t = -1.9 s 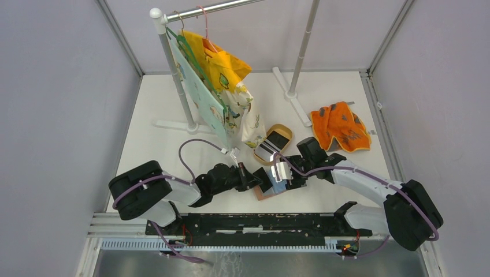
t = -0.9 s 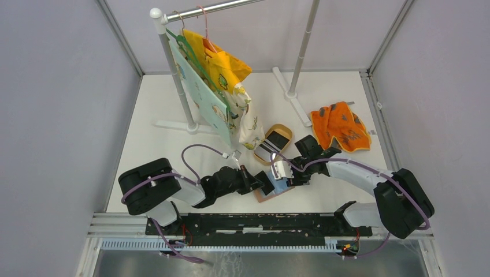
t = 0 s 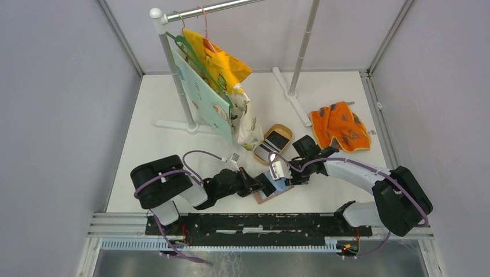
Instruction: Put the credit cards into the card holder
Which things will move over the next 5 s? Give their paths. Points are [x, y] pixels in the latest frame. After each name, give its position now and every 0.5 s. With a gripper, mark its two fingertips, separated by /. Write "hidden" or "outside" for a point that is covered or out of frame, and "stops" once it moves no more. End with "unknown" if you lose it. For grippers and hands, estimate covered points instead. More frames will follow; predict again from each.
robot's right gripper: [292, 183]/[289, 174] [290, 183]/[287, 174] [290, 183]/[287, 174] [289, 183]/[287, 174] [289, 183]/[287, 174] [290, 184]/[286, 170] [279, 193]/[276, 187] [266, 197]/[266, 197] [267, 190]/[267, 190] [273, 186]/[273, 186] [276, 181]/[275, 171]

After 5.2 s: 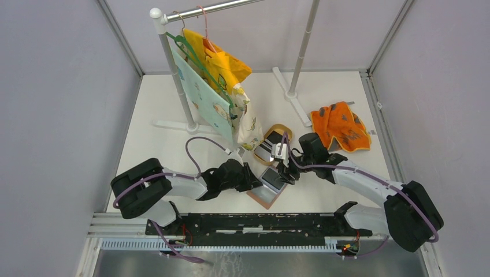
robot's left gripper: [259, 184]/[261, 184] [262, 184]/[263, 184] [262, 184]/[264, 184] [262, 184]/[264, 184] [262, 183]/[263, 183] [262, 184]/[263, 183] [262, 182]/[263, 182] [267, 176]/[269, 176] [266, 176]/[268, 177] [263, 179]/[264, 179] [262, 180]/[263, 180]
robot's right gripper: [275, 179]/[276, 168] [276, 180]/[279, 172] [277, 180]/[280, 172] [276, 180]/[279, 174] [275, 180]/[277, 174] [274, 181]/[276, 175] [276, 182]/[277, 178] [280, 174]/[280, 174] [281, 172]/[281, 171] [276, 179]/[277, 176] [276, 183]/[276, 177]

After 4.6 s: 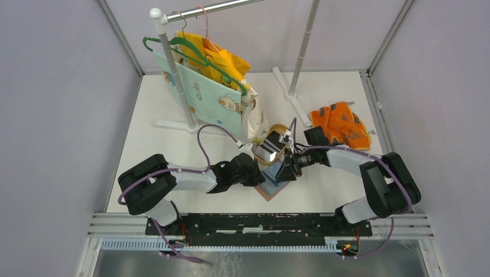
black credit card: [276, 174] hidden hidden hidden hidden [267, 183] stops
robot's left gripper: [262, 179]/[264, 179] [262, 180]/[263, 180] [261, 180]/[262, 180] [261, 180]/[262, 180] [261, 180]/[262, 180] [257, 178]/[259, 178] [262, 179]/[263, 179] [271, 181]/[272, 181] [254, 168]/[257, 169] [236, 167]/[250, 168] [241, 167]/[253, 168]
robot's right gripper: [275, 181]/[276, 177] [274, 187]/[274, 177] [282, 194]/[278, 172] [278, 189]/[274, 168] [277, 186]/[276, 165] [278, 184]/[278, 163] [280, 178]/[282, 157] [283, 169]/[286, 154] [268, 145]/[271, 133] [265, 150]/[268, 142] [265, 152]/[268, 146]

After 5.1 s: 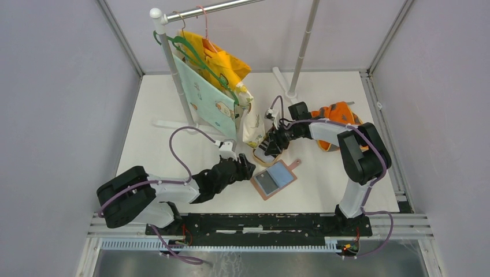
oval wooden tray with cards: [271, 146] [267, 152] [268, 153] [272, 156] [274, 158] stops
robot's left gripper: [243, 165]/[254, 165] [246, 163]/[255, 163] [248, 163]/[255, 163] [250, 161]/[255, 161] [251, 160]/[256, 161] [251, 160]/[256, 161] [252, 160]/[257, 161] [251, 159]/[256, 160] [249, 162]/[254, 163] stops
robot's right gripper: [265, 154]/[268, 148] [265, 159]/[267, 156] [264, 159]/[265, 156] [262, 164]/[265, 160] [260, 162]/[265, 158] [259, 162]/[264, 160] [259, 162]/[265, 161] [262, 160]/[266, 159] [260, 163]/[265, 162] [260, 164]/[264, 163] [264, 160]/[267, 160]

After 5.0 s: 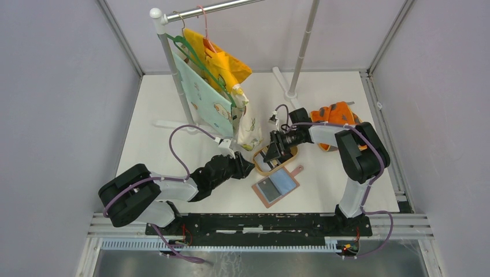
gold credit card: [273, 159] [273, 158] [275, 155] [276, 153] [277, 152] [272, 156] [272, 158] [271, 166] [270, 174] [274, 176] [279, 177]
robot's left gripper: [249, 164]/[254, 165] [248, 165]/[253, 165] [248, 165]/[253, 166] [250, 165]/[254, 167] [263, 167]/[269, 173] [274, 164]/[278, 167] [279, 167]/[279, 167] [272, 183]/[272, 183] [271, 184]/[271, 184] [266, 177]/[270, 184] [254, 183]/[255, 184]
robot's right gripper: [264, 160]/[267, 160] [268, 157]/[270, 157] [273, 153]/[273, 153] [281, 144]/[281, 144] [279, 153]/[279, 153] [274, 158]/[274, 158] [274, 162]/[273, 157] [278, 172]/[275, 158] [274, 177]/[272, 171] [274, 172]/[274, 172] [281, 172]/[281, 172]

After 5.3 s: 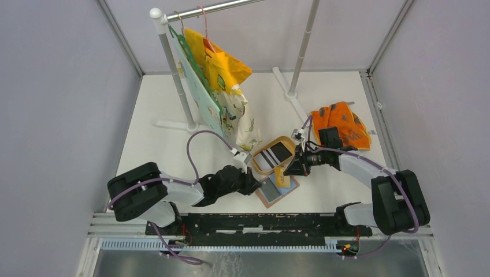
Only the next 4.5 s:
gold credit card: [282, 178] [284, 177] [285, 176] [282, 177] [282, 180] [282, 183] [284, 185] [284, 186] [284, 187] [281, 190]
oval wooden tray with cards: [273, 155] [278, 147] [280, 139] stops
robot's left gripper: [259, 183]/[260, 184] [267, 167]/[268, 168] [271, 157]/[274, 158] [262, 179]/[266, 181] [256, 188]/[265, 190] [261, 185]/[267, 186] stops
robot's right gripper: [284, 172]/[284, 172] [286, 172]/[286, 172] [287, 170]/[287, 170] [285, 173]/[285, 173] [283, 175]/[283, 175] [283, 177]/[283, 177] [286, 179]/[286, 179] [286, 180]/[286, 180] [285, 182]/[285, 182] [283, 185]/[283, 185]

